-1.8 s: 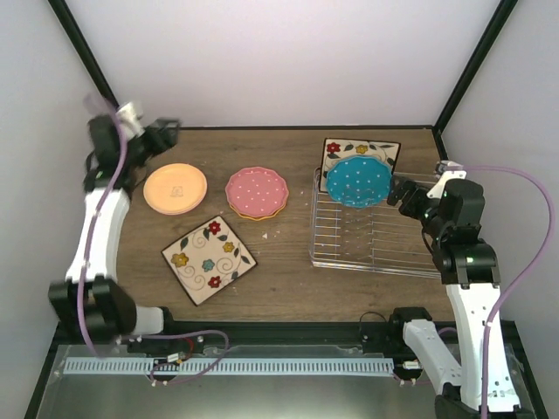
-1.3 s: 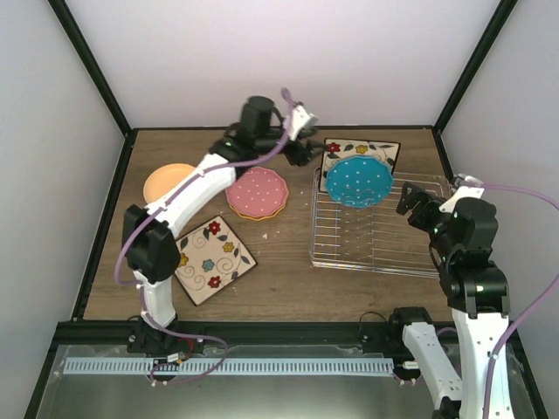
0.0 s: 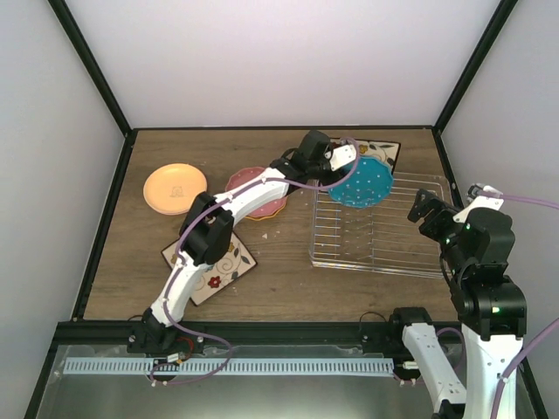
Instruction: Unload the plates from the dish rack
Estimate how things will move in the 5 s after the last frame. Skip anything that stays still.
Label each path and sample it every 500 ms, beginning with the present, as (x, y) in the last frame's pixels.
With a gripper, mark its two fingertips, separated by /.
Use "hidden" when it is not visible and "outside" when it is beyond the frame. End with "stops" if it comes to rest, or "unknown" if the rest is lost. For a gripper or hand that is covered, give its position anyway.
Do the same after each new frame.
blue polka-dot plate: (360, 182) (363, 180) (366, 170) (358, 128) (286, 97) (219, 138) (245, 172) (250, 186) (254, 188) stops
robot's left gripper: (341, 160)/(348, 172) (345, 162)/(346, 165) (346, 151)/(348, 154) (348, 123)/(350, 127) (203, 44)/(208, 45) (201, 168)/(204, 166) (220, 179)/(223, 177) (223, 189)/(226, 187) (220, 190)/(240, 179) (208, 119)/(235, 115) (308, 133)/(317, 152)
robot's right gripper: (421, 190)/(457, 209) (421, 192)/(457, 211) (419, 192)/(455, 211) (414, 191)/(449, 208) (403, 187)/(436, 203) (400, 186)/(433, 202) (404, 188)/(437, 204) (410, 190)/(445, 207) (413, 195)/(448, 213) (413, 194)/(447, 212) (416, 197)/(451, 215)

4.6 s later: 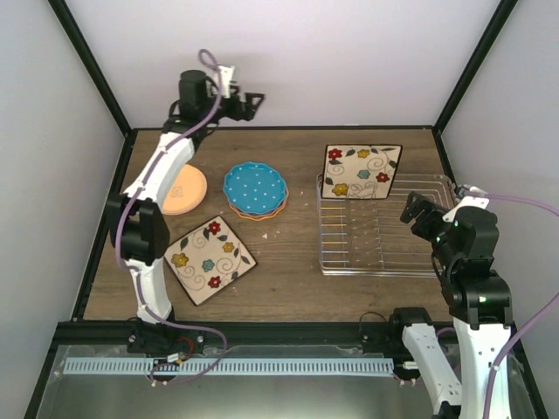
square floral plate: (361, 171) (361, 171) (361, 171) (362, 173) (363, 166) (366, 153) (306, 102) (226, 138) (205, 213) (207, 246) (207, 255)
robot's left gripper: (240, 90)/(265, 98) (310, 135)/(318, 155) (329, 142)/(334, 163) (343, 152)/(344, 156) (344, 147)/(345, 149) (347, 129)/(349, 131) (319, 78)/(321, 81) (163, 138)/(165, 136) (169, 206)/(171, 204) (175, 238)/(177, 235) (174, 245)/(176, 242)
robot's right gripper: (412, 193)/(446, 211) (419, 198)/(455, 217) (422, 204)/(459, 223) (424, 210)/(461, 231) (422, 210)/(459, 230) (420, 208)/(457, 227) (415, 205)/(452, 223) (400, 186)/(436, 198) (392, 178)/(428, 188) stops

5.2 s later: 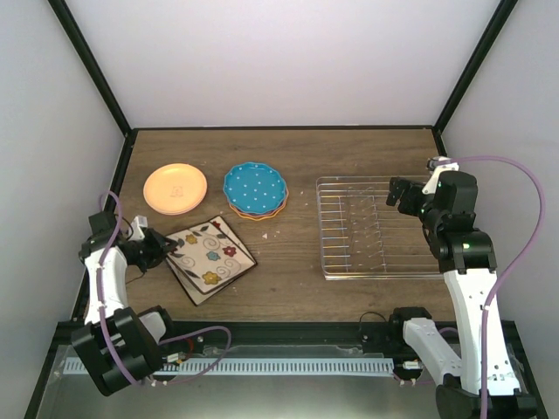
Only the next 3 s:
robot's left gripper: (174, 248)/(177, 244) (173, 254)/(179, 246) (170, 257)/(179, 245) (166, 252)/(180, 238) (160, 251)/(179, 233) (147, 236)/(171, 216) (152, 197)/(180, 185)
robot's right gripper: (392, 180)/(429, 188) (392, 181)/(428, 190) (392, 182)/(428, 191) (393, 181)/(429, 191) (394, 184)/(429, 194) (385, 185)/(420, 195) (374, 181)/(406, 189)

